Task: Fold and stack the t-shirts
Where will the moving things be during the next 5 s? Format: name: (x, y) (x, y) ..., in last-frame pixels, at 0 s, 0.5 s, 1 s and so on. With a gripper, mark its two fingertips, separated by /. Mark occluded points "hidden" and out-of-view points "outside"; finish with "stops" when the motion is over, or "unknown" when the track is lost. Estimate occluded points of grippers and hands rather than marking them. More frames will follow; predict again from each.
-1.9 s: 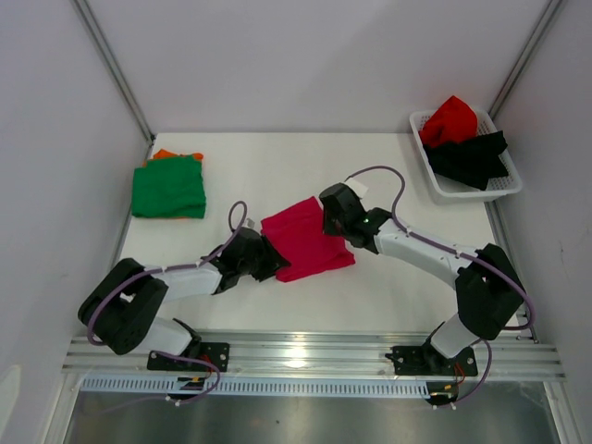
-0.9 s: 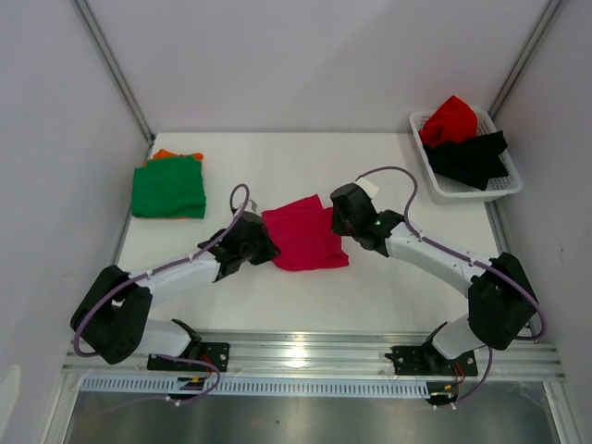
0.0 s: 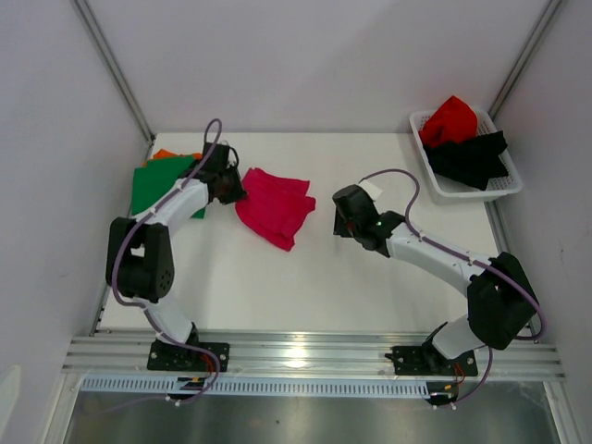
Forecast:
folded pink t-shirt: (274, 206) (247, 195) (219, 179) (199, 171) (186, 173) (174, 181) (163, 189) (160, 190) (143, 190) stops
folded green t-shirt: (169, 189) (169, 189) (169, 189) (169, 189) (167, 190) (158, 192) (151, 194) stops
folded orange t-shirt: (172, 183) (172, 183) (172, 183) (172, 183) (170, 184) (164, 185) (159, 185) stops
robot's left gripper: (244, 197)/(244, 197) (219, 188)/(219, 188) (197, 164)/(197, 164) (180, 158)/(180, 158) (158, 163)/(158, 163) (134, 171)/(134, 171) (125, 180)/(125, 180) (121, 183)/(121, 183) (100, 175)/(100, 175) stops
robot's right gripper: (339, 223)/(348, 223) (343, 224)/(353, 224) (342, 227)/(351, 227) (337, 224)/(346, 224) (330, 223)/(339, 223) (323, 224)/(332, 224) (319, 222)/(328, 221) (318, 222)/(328, 221) (317, 225)/(326, 224) stops

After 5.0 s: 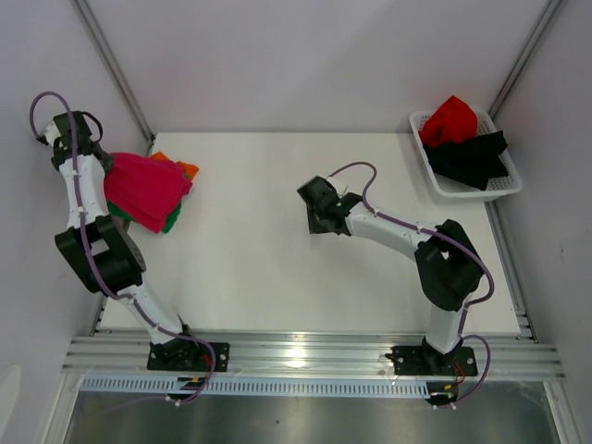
folded pink t-shirt: (146, 190) (146, 189) (153, 194) (154, 195) (154, 195) (154, 195) (154, 195) (155, 195) (158, 194) stops
robot's left gripper: (104, 173)/(104, 173) (106, 171)/(106, 171) (106, 192)/(115, 176) (107, 206)/(120, 177) (135, 183)/(152, 158) (151, 201)/(168, 179) (156, 208)/(173, 186) (161, 191)/(177, 168) (169, 193)/(180, 169) (172, 197)/(180, 171) (186, 198)/(191, 171)
robot's right gripper: (316, 227)/(324, 225) (315, 228)/(324, 227) (313, 228)/(322, 227) (314, 231)/(323, 230) (314, 233)/(322, 232) (327, 236)/(336, 235) (347, 229)/(356, 229) (360, 223)/(370, 223) (366, 211)/(377, 212) (369, 212)/(380, 213) (378, 212)/(389, 213)

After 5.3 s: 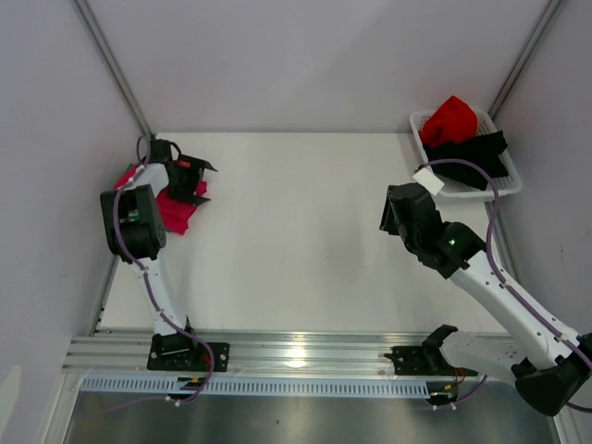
folded pink t-shirt: (161, 194) (161, 194) (161, 194) (161, 194) (161, 194) (161, 194) (162, 194) (165, 192) (177, 190) (188, 188) (193, 186)
folded green t-shirt: hidden hidden hidden hidden hidden (154, 194) (155, 194) (158, 192) (170, 190) (179, 188) (184, 186)
folded orange t-shirt: (159, 185) (159, 185) (159, 185) (159, 185) (159, 185) (159, 185) (160, 185) (162, 184) (173, 182) (183, 181) (188, 180)
robot's left gripper: (210, 198)/(217, 173) (213, 165)/(223, 142) (141, 131)/(166, 109) (143, 194)/(168, 181) (120, 196)/(144, 182) (125, 205)/(148, 192) (129, 206)/(152, 193) (134, 207)/(156, 194) (144, 204)/(167, 191) (164, 197)/(188, 186) (168, 195)/(193, 184)
robot's right gripper: (386, 212)/(398, 213) (379, 209)/(390, 210) (339, 204)/(349, 204) (341, 204)/(351, 203) (340, 207)/(350, 206) (343, 209)/(353, 209) (348, 209)/(358, 208) (356, 210)/(367, 210) (365, 210)/(376, 210) stops

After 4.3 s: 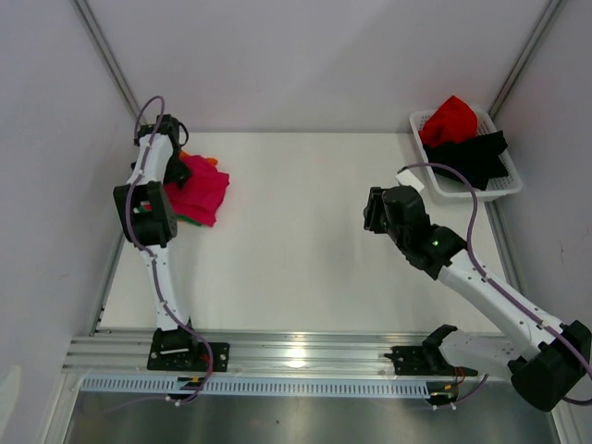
folded pink t-shirt: (186, 189) (192, 187) (196, 185) (196, 182) stops
folded green t-shirt: (178, 189) (183, 187) (187, 185) (187, 182) stops
folded orange t-shirt: (181, 181) (186, 180) (191, 179) (191, 177) stops
robot's left gripper: (154, 200)/(178, 189) (168, 196)/(192, 185) (168, 191)/(193, 179) (168, 191)/(192, 179) (170, 183)/(193, 170) (168, 181)/(191, 167) (145, 167)/(168, 148) (147, 185)/(167, 165) (156, 191)/(171, 175) (165, 187)/(168, 183) (168, 183)/(168, 183)
robot's right gripper: (366, 210)/(377, 210) (367, 209)/(379, 209) (368, 214)/(380, 214) (371, 212)/(383, 213) (372, 208)/(384, 209) (375, 212)/(386, 212) (377, 219)/(389, 219) (369, 212)/(381, 213) (373, 215)/(384, 216) stops

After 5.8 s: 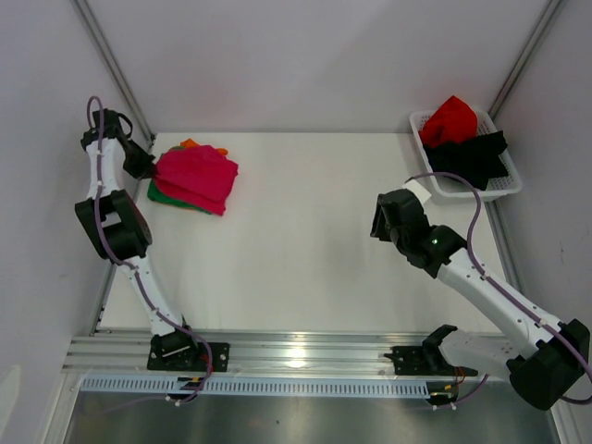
folded pink t-shirt: (196, 179) (191, 181) (187, 183) (187, 183) (187, 183) (187, 183) (188, 184) (190, 184) (203, 186) (210, 187) (209, 193)
folded green t-shirt: (186, 179) (182, 179) (179, 179) (179, 179) (179, 179) (180, 180) (180, 180) (182, 181) (196, 182) (203, 183) (202, 189)
folded orange t-shirt: (192, 174) (190, 174) (188, 175) (188, 175) (188, 175) (188, 175) (188, 175) (190, 175) (203, 176) (210, 177) (208, 184)
robot's left gripper: (157, 176)/(157, 176) (143, 184)/(143, 184) (147, 197)/(161, 181) (151, 169)/(168, 153) (160, 174)/(175, 159) (159, 181)/(175, 167) (165, 187)/(181, 173) (166, 187)/(182, 174) (185, 186)/(202, 174) (187, 188)/(205, 176) (186, 206)/(202, 192)
robot's right gripper: (375, 221)/(386, 222) (371, 225)/(382, 226) (371, 227)/(382, 228) (370, 233)/(381, 234) (372, 230)/(383, 231) (375, 226)/(385, 228) (375, 224)/(386, 225) (375, 223)/(386, 225) stops

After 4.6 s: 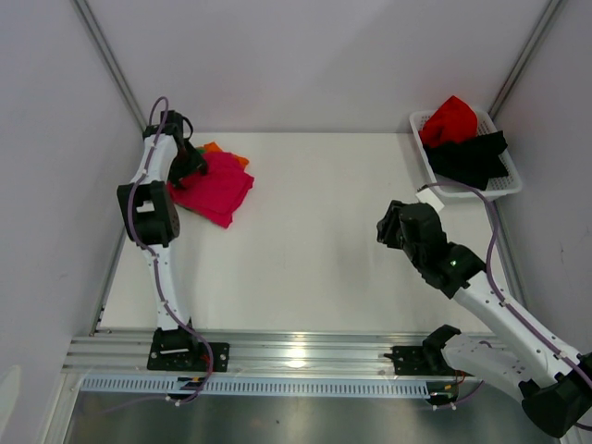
folded pink t-shirt: (210, 188) (209, 196) (207, 205) (207, 205) (207, 205) (207, 205) (200, 201) (192, 197) (189, 193) (187, 190) (189, 185)
folded green t-shirt: (203, 183) (201, 192) (199, 202) (199, 203) (199, 203) (199, 203) (192, 201) (185, 198) (182, 195) (180, 192) (182, 187)
folded orange t-shirt: (210, 178) (208, 187) (204, 197) (204, 197) (204, 197) (203, 197) (195, 195) (188, 194) (185, 191) (182, 188) (183, 183)
robot's left gripper: (186, 190)/(204, 178) (184, 212)/(201, 197) (172, 210)/(190, 195) (168, 187)/(188, 172) (192, 201)/(214, 191) (194, 210)/(217, 203) (190, 210)/(212, 202) (179, 205)/(199, 195) (178, 204)/(197, 192) (176, 200)/(193, 189) (179, 189)/(196, 177)

